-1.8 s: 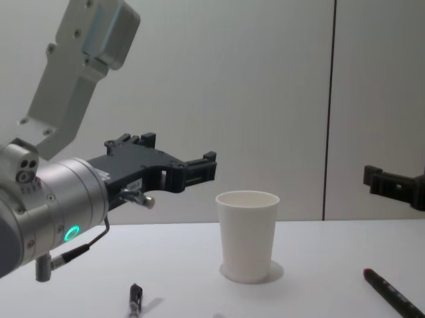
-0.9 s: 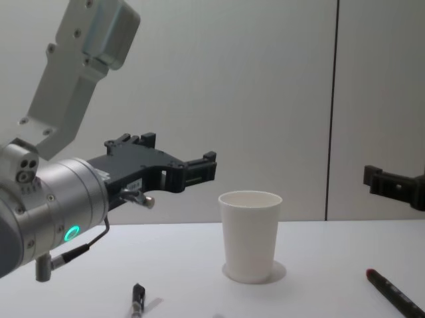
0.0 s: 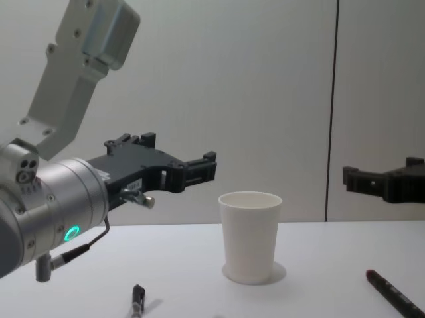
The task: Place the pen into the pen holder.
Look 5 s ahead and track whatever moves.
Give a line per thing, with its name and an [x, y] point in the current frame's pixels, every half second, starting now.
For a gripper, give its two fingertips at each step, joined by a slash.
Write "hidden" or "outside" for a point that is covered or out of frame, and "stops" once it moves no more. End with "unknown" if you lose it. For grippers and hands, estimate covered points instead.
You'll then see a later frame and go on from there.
right gripper: [348, 175]/[411, 166] [343, 180]/[404, 172] [339, 200]/[399, 192] [350, 217]/[407, 213] [360, 232]/[414, 232] [363, 244]/[415, 244] [359, 257]/[410, 256] [355, 265]/[404, 264] [350, 270]/[396, 268] [354, 274]/[388, 272] [367, 276]/[380, 274]

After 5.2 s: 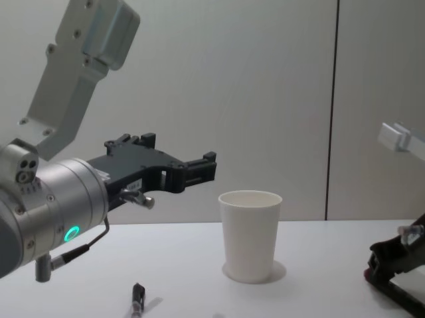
black marker with red ends: [404, 299] [401, 288] [397, 254] [393, 219] [385, 182] [371, 145] [346, 114] [310, 104] [282, 113] [260, 124] [247, 138]
right gripper: [371, 276]/[379, 274] [369, 262]/[376, 259] [363, 225]/[371, 221] [359, 185]/[367, 181] [355, 147]/[365, 141] [345, 110]/[356, 102] [324, 78]/[336, 71] [294, 68]/[306, 62] [271, 76]/[283, 71] [250, 87]/[262, 82] [237, 100]/[250, 96]

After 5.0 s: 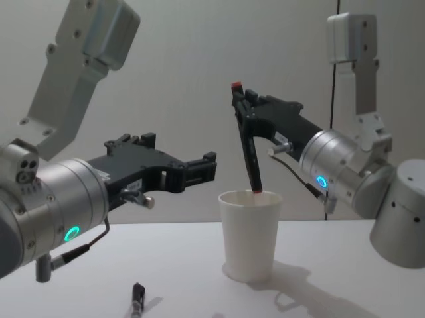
black marker with red ends: [247, 138] [241, 202] [227, 215] [228, 217] [232, 219] [235, 221] [237, 222] stops
left gripper: [149, 139]/[211, 158] [149, 139]/[211, 158] [149, 139]/[211, 158] [149, 139]/[211, 158] [149, 139]/[211, 158] [149, 139]/[211, 158] [149, 139]/[211, 158] [149, 139]/[211, 158] [149, 139]/[211, 158] [146, 145]/[207, 164] [134, 167]/[196, 184]
right gripper: [237, 100]/[250, 96] [234, 112]/[251, 109] [225, 117]/[261, 109] [234, 120]/[281, 110] [263, 126]/[311, 115] [294, 134]/[344, 123] [332, 151]/[384, 138] [361, 166]/[414, 153] [375, 176]/[424, 163] [380, 180]/[424, 167] [382, 181]/[424, 168]

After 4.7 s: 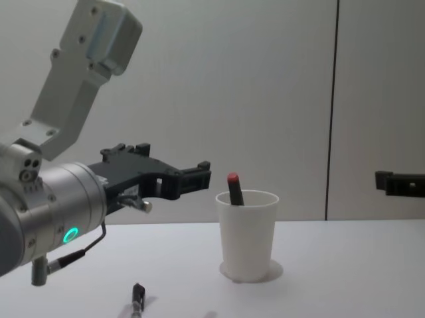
black and clear ballpoint pen: [135, 313] [135, 313] [135, 313] [135, 313] [135, 313] [135, 313] [135, 313] [135, 313] [133, 314] [129, 313] [125, 311]
left gripper: [144, 150]/[205, 168] [128, 178]/[190, 194] [108, 221]/[171, 233] [89, 261]/[152, 273] [82, 287]/[145, 299] [89, 293]/[152, 306] [98, 296]/[158, 310] [109, 302]/[158, 316] [123, 312]/[147, 317] [127, 317]/[137, 317] [121, 314]/[129, 317]

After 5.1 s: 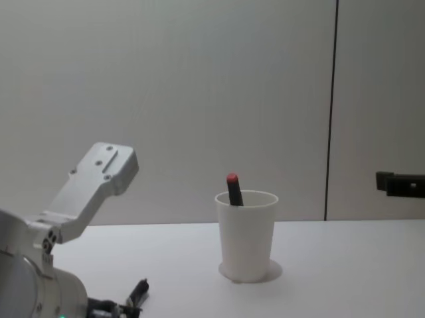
black and clear ballpoint pen: [124, 310] [128, 264] [132, 218] [147, 177] [178, 150] [214, 139] [254, 136] [289, 135] [309, 134] [314, 133] [316, 133]
left gripper: [120, 313]/[127, 317] [123, 267]/[131, 270] [126, 221]/[134, 224] [138, 180]/[147, 182] [166, 154]/[176, 157] [200, 144]/[210, 147] [239, 142]/[249, 145] [271, 141]/[283, 145] [291, 140]/[303, 144] [297, 140]/[309, 144] [299, 140]/[311, 144]
right gripper: [382, 181]/[424, 168] [382, 181]/[424, 168] [382, 181]/[424, 168] [382, 181]/[424, 168] [382, 181]/[424, 168] [382, 181]/[424, 168] [382, 181]/[424, 168] [382, 181]/[424, 168] [382, 181]/[424, 168] [383, 177]/[424, 166] [394, 165]/[424, 161]

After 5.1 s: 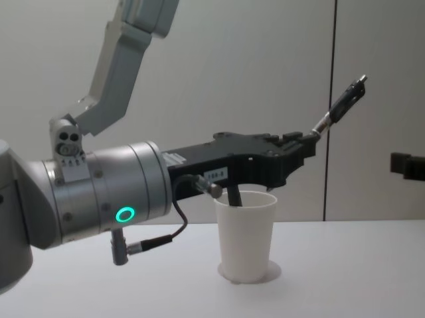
right gripper: [396, 163]/[424, 160] [400, 146]/[424, 151] [403, 129]/[424, 142] [390, 106]/[420, 130] [379, 86]/[402, 118] [368, 73]/[387, 113] [359, 64]/[381, 111] [343, 74]/[368, 122] [323, 83]/[351, 130] [328, 84]/[349, 118] [333, 84]/[347, 106]

